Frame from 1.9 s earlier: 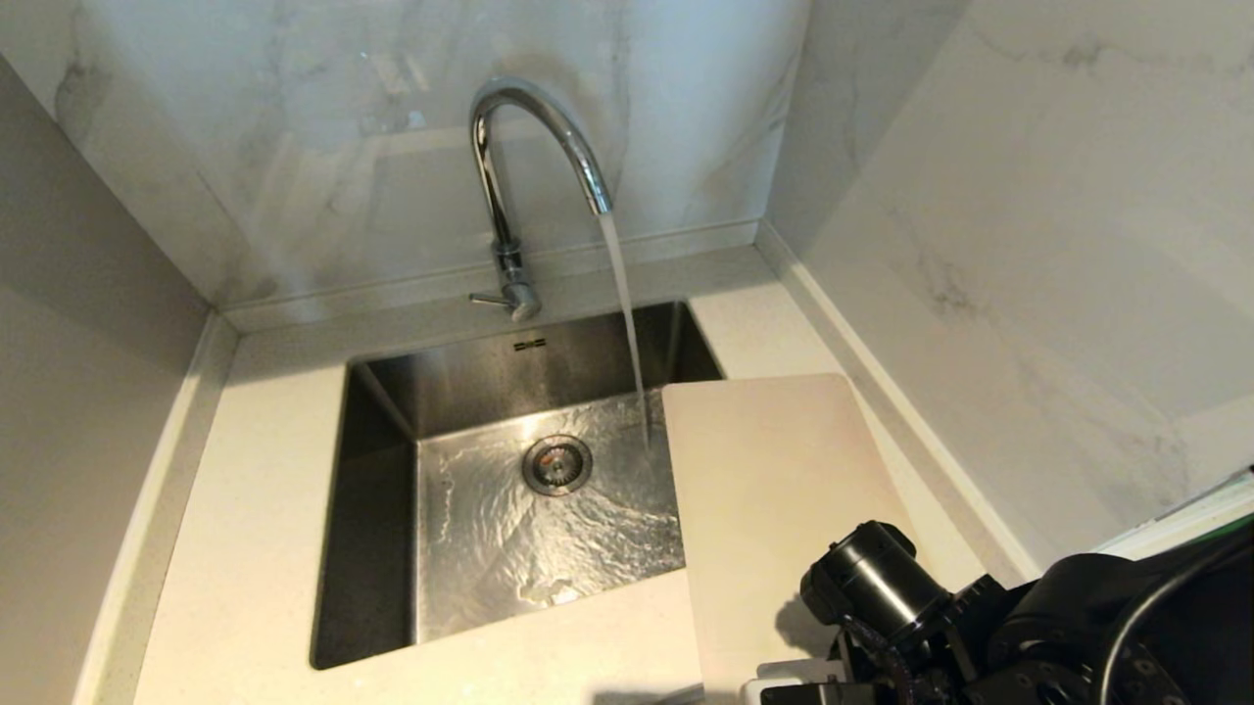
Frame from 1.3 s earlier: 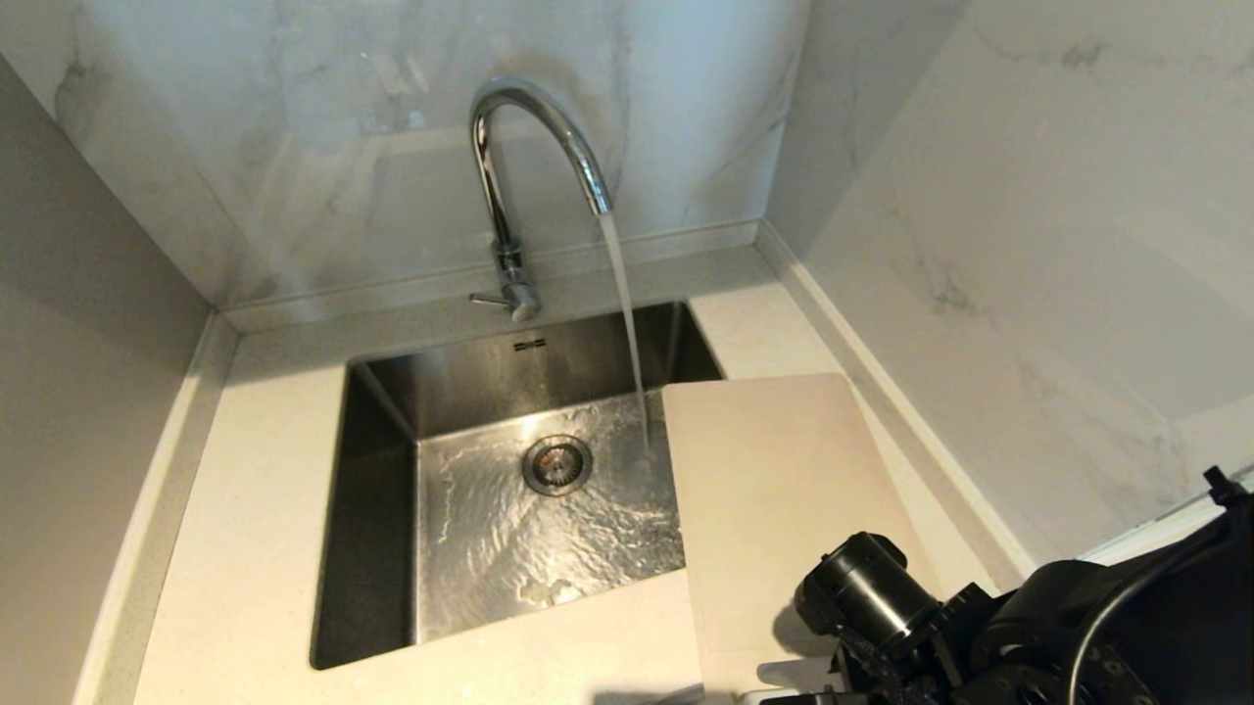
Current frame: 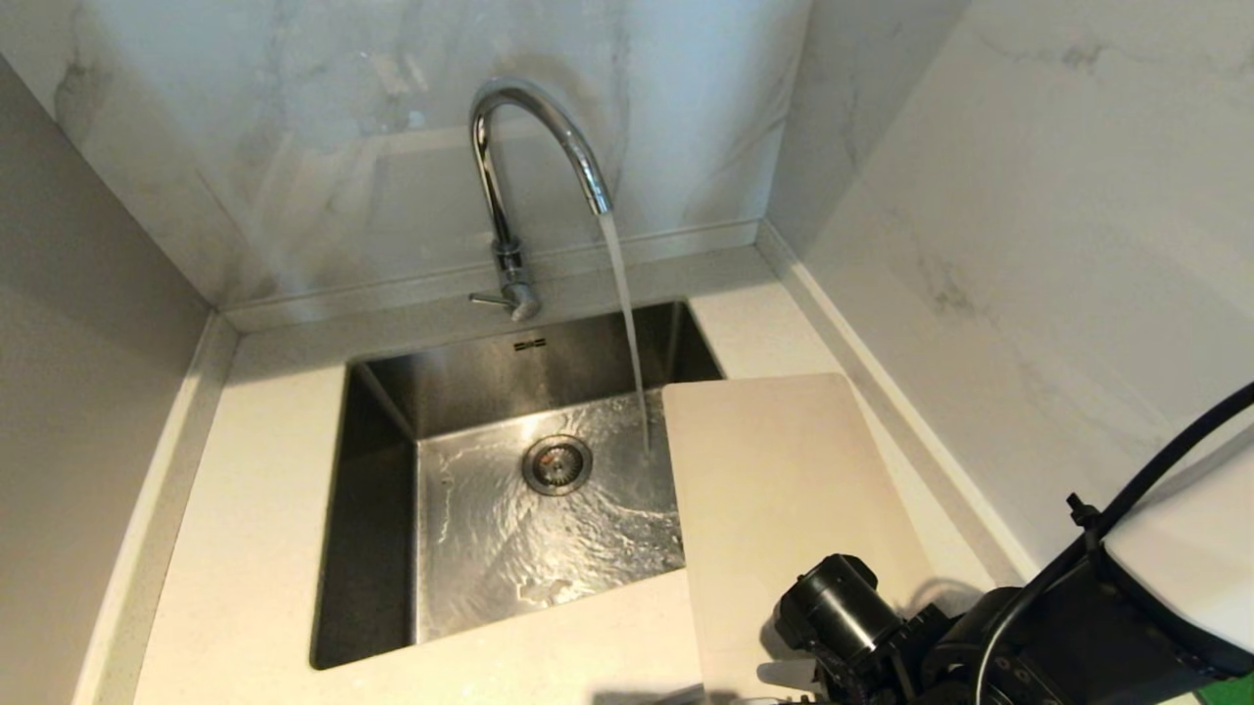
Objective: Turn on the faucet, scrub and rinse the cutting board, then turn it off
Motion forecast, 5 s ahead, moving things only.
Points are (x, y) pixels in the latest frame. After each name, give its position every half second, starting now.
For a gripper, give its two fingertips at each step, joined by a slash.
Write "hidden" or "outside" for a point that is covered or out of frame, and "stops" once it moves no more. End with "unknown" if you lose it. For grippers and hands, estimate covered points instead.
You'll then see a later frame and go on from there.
robot's right gripper: outside/(827, 681) outside/(813, 681) outside/(815, 693) outside/(809, 688) outside/(810, 692) outside/(809, 692) outside/(808, 692) outside outside outside/(808, 695) (836, 674)/(833, 653)

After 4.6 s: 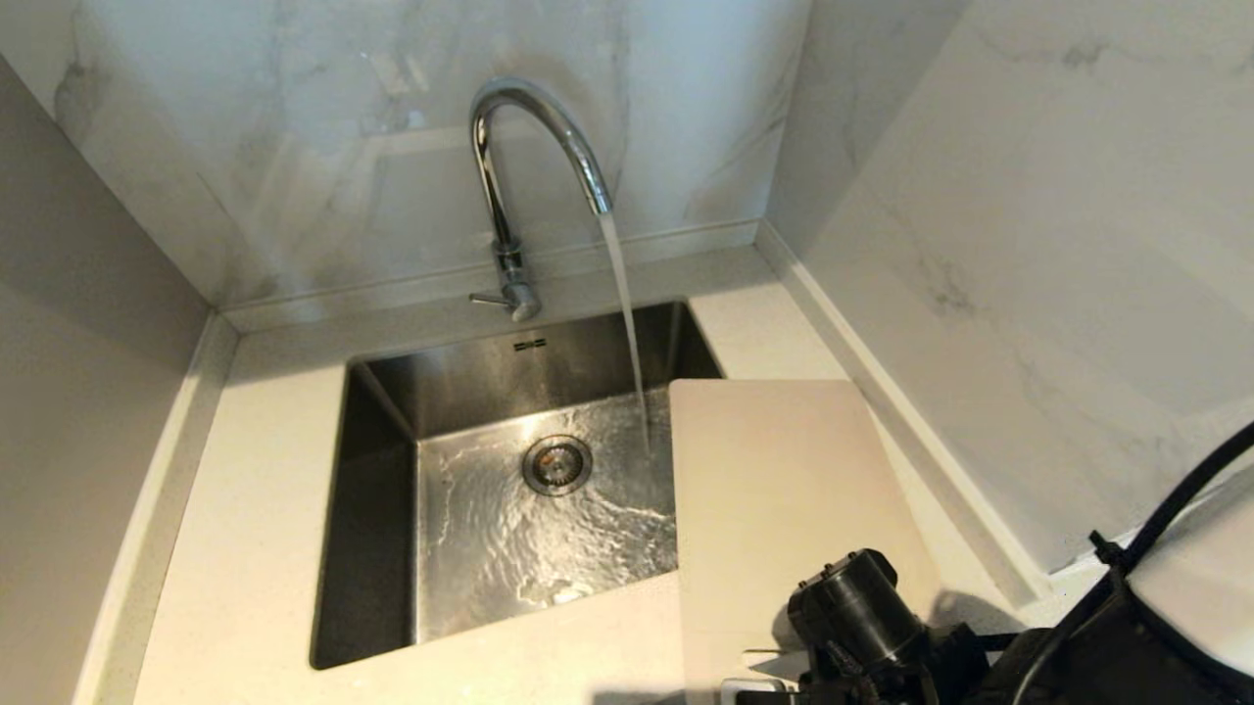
beige cutting board: (796, 541) (803, 526) (812, 513) (831, 504) (856, 493) (870, 484) (831, 521) (773, 537) (704, 534) (666, 514) (628, 494)
robot's right gripper: outside/(812, 689) (846, 667)/(842, 645) (874, 619)/(868, 600) (899, 579)/(892, 564) (921, 539)/(914, 526) (944, 508)/(936, 495) (915, 548)/(907, 535) (885, 553)/(876, 541) (803, 521)/(793, 512) (762, 490)/(754, 483) (730, 467)/(722, 461)

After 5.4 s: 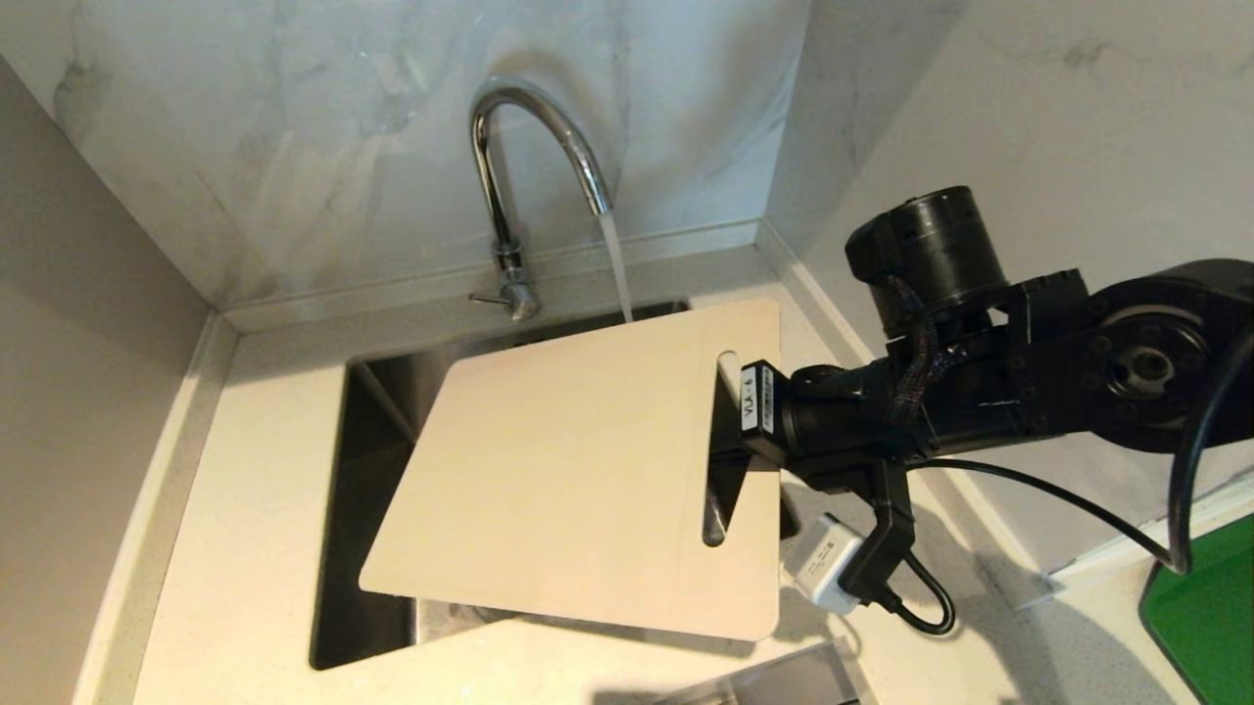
beige cutting board: (598, 478) (588, 484) (590, 476) (595, 454) (602, 432) (611, 404) (614, 399) (607, 404) (595, 406) (586, 408) (581, 411)
robot's right gripper: (703, 458)/(695, 454) (688, 467)/(680, 463) (686, 461)/(679, 458) (693, 437)/(686, 433) (688, 424)/(681, 420) (701, 400)/(695, 397) (698, 385)/(693, 381) (693, 389)/(688, 386) (677, 391)/(671, 388) (668, 391)/(662, 388) (661, 395)/(656, 392)

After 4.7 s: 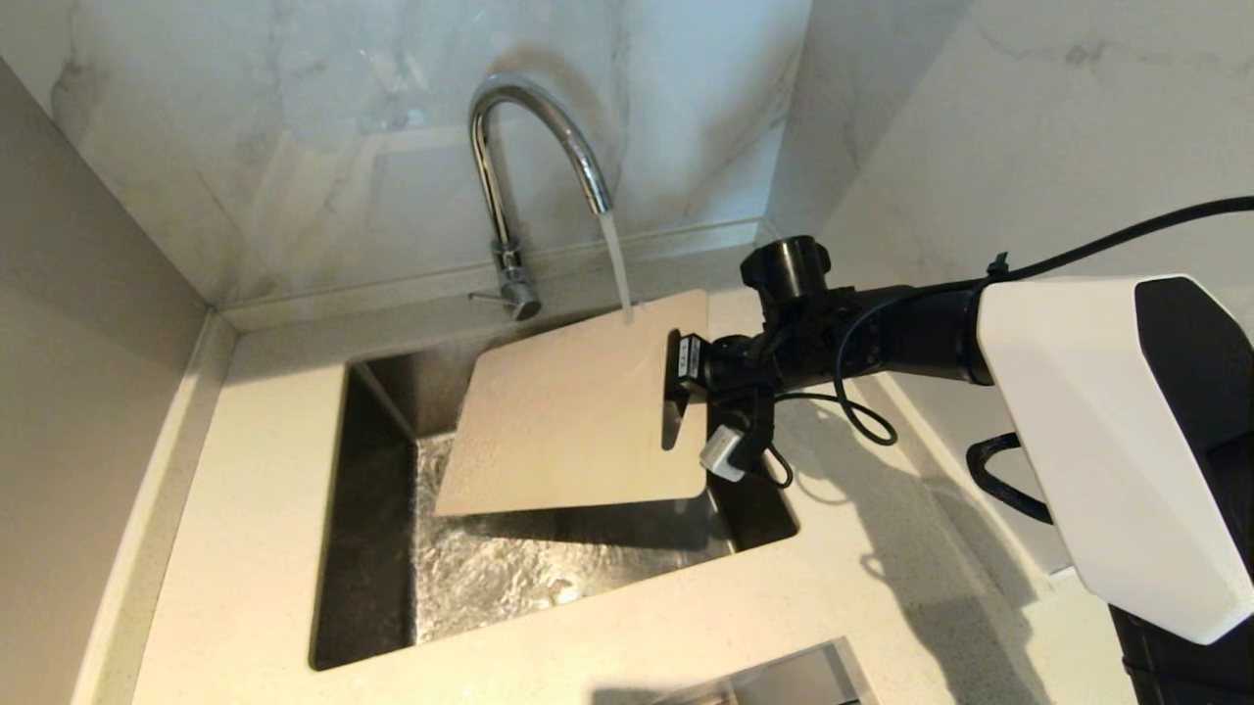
beige cutting board: (582, 409) (580, 414) (580, 431) (580, 442) (581, 449) (584, 448) (584, 449) (582, 445) (578, 442) (574, 434) (557, 448)
robot's right gripper: (663, 394)/(657, 391) (661, 396)/(656, 394) (662, 409)/(656, 406) (665, 419)/(659, 416) (676, 425)/(670, 422) (682, 423)/(676, 419) (681, 426)/(675, 423) (682, 424)/(676, 421) (680, 420)/(674, 416) (681, 413)/(675, 409) (661, 424)/(655, 420)

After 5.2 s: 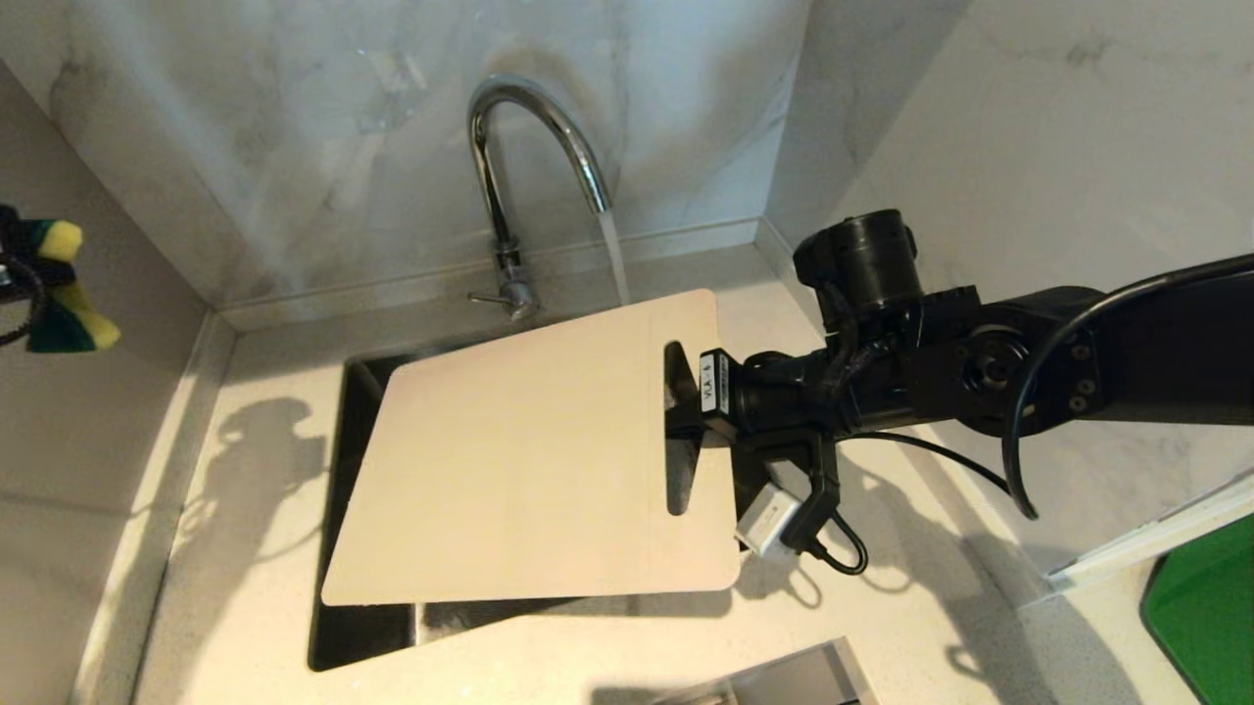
beige cutting board: (549, 458) (542, 475) (535, 492) (538, 502) (542, 502) (546, 497) (551, 493) (558, 492) stops
yellow and green sponge: (61, 292) (227, 310) (394, 329) (492, 345) (524, 362) (522, 379) (504, 398) (437, 422) (385, 426) (410, 363) (513, 382)
robot's left gripper: (61, 284)/(64, 283) (254, 327)/(256, 325) (399, 322)/(401, 320) (514, 341)/(516, 339) (545, 352)/(546, 351) (548, 376)/(549, 375) (500, 396)/(502, 396) (434, 433)/(436, 432) (380, 425)/(382, 425) (392, 353)/(394, 352) (538, 360)/(540, 359)
robot's right gripper: (659, 430)/(653, 426) (660, 436)/(653, 432) (650, 453)/(643, 449) (653, 465)/(646, 461) (657, 466)/(650, 462) (659, 458)/(652, 454) (661, 458)/(655, 454) (661, 454)/(656, 451) (665, 453)/(659, 449) (671, 452)/(665, 448) (676, 454)/(670, 450)

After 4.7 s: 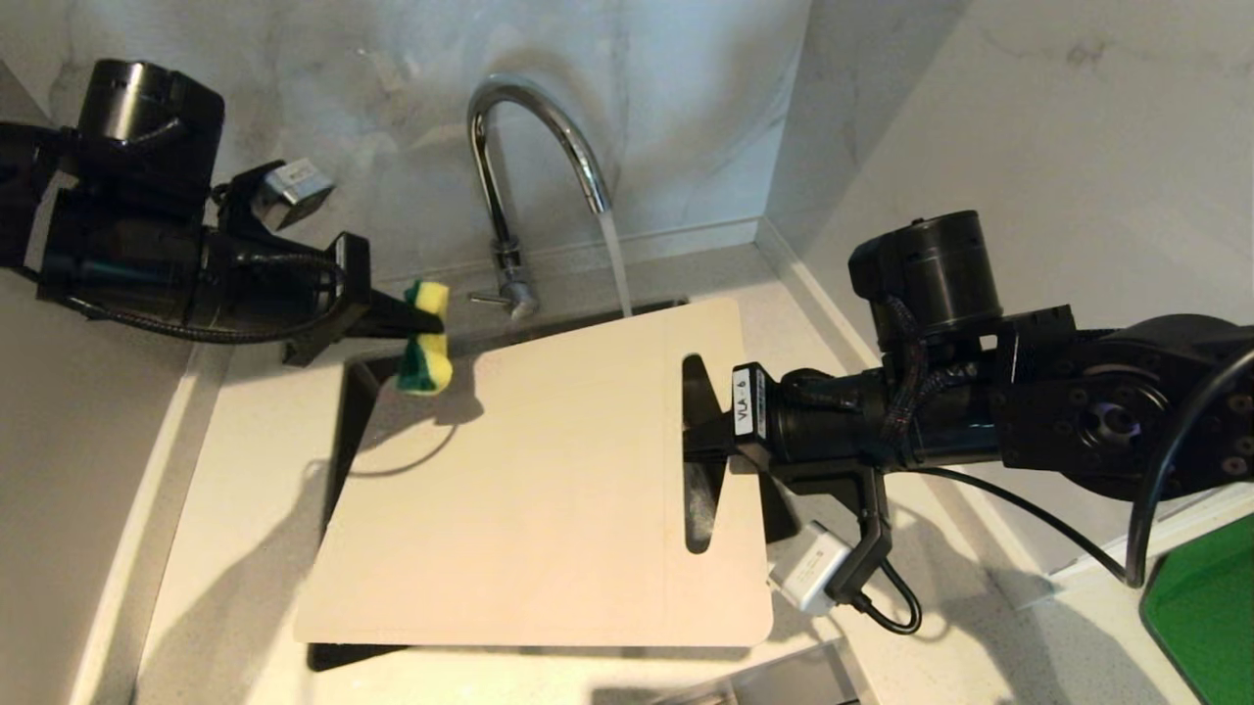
yellow and green sponge: (425, 337) (558, 405) (510, 442) (449, 478) (388, 513) (381, 443) (418, 454) (477, 507) (537, 560) (488, 561) (458, 562)
robot's left gripper: (429, 334)/(431, 333) (571, 393)/(573, 392) (550, 462)/(552, 461) (458, 489)/(460, 489) (385, 507)/(387, 507) (370, 459)/(372, 458) (473, 365)/(475, 364) (548, 485)/(550, 485) (545, 551)/(547, 551) (498, 569)/(501, 569) (423, 560)/(425, 559)

